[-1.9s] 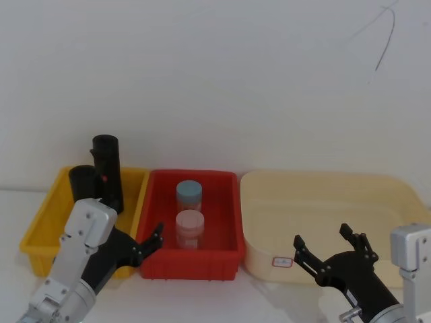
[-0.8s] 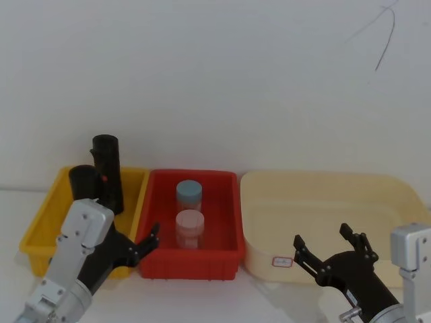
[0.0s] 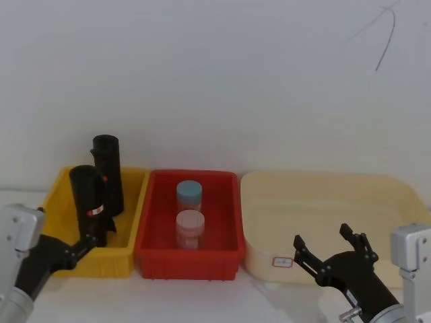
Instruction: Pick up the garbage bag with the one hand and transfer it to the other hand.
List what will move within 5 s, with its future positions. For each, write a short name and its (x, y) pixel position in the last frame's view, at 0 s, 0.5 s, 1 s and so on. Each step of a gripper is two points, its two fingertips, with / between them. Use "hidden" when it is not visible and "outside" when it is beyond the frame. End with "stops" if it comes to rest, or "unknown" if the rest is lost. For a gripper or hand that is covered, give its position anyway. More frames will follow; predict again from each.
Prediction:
black garbage bag roll: (91, 206) (91, 206) (91, 206) (91, 206) (91, 206) (91, 205) (96, 201) (119, 178) (147, 157) (194, 157) (210, 168)
robot's left gripper: (45, 210)/(93, 225) (30, 206)/(78, 218) (43, 199)/(88, 211) (57, 190)/(100, 203) (66, 180)/(107, 193) (77, 174)/(105, 182) (80, 173)/(101, 179) (98, 147)/(115, 154) (138, 120)/(155, 128) (189, 120)/(205, 129) (199, 131)/(214, 140)

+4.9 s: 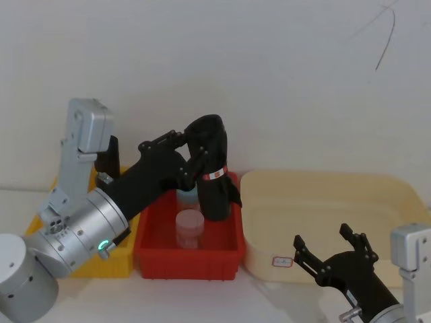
black garbage bag roll: (211, 168) (208, 171) (205, 174) (205, 175) (205, 175) (205, 175) (205, 175) (204, 175) (204, 175) (207, 173) (224, 167)
robot's left gripper: (200, 130)/(215, 139) (195, 136)/(211, 144) (194, 137)/(209, 145) (194, 138)/(209, 146) (194, 138)/(209, 146) (194, 138)/(209, 146) (194, 138)/(209, 146) (194, 138)/(209, 146) (194, 138)/(209, 146) (190, 135)/(214, 148) (182, 131)/(221, 153)
robot's right gripper: (295, 239)/(339, 226) (290, 238)/(333, 224) (261, 236)/(302, 215) (227, 233)/(266, 205) (212, 225)/(249, 196) (201, 223)/(237, 194) (193, 217)/(228, 189) (188, 210)/(219, 186) (186, 207)/(205, 193) (185, 208)/(203, 193) (205, 198)/(223, 185)

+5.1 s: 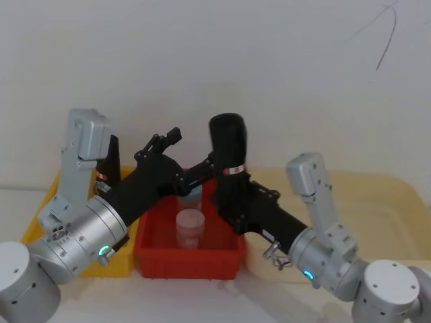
black garbage bag roll: (231, 165) (283, 158) (311, 167) (322, 187) (333, 207) (335, 211) stops
robot's left gripper: (182, 131)/(221, 153) (182, 131)/(221, 153) (182, 131)/(221, 153) (181, 131)/(220, 153) (150, 126)/(192, 144) (93, 118)/(138, 131) (44, 107)/(93, 118) (27, 103)/(79, 114) (23, 102)/(74, 113) stops
robot's right gripper: (212, 194)/(230, 182) (263, 180)/(283, 172) (312, 178)/(334, 172) (317, 177)/(357, 167) (295, 155)/(337, 139) (248, 160)/(287, 139) (197, 198)/(232, 171) (172, 224)/(203, 194) (169, 228)/(198, 198) (168, 226)/(197, 198) (171, 222)/(199, 196)

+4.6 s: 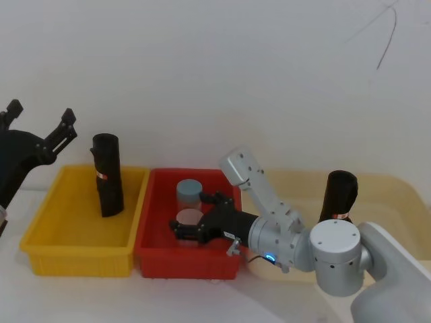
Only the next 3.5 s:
small jar with pink lid: (190, 229) (190, 228) (189, 227) (189, 227) (211, 201) (234, 174) (250, 199) (263, 219)
robot's right gripper: (169, 224)/(198, 197) (171, 224)/(199, 197) (171, 233)/(197, 206) (174, 228)/(192, 209) (179, 201)/(199, 183) (221, 166)/(244, 151) (258, 178)/(281, 165) (261, 191)/(294, 171)

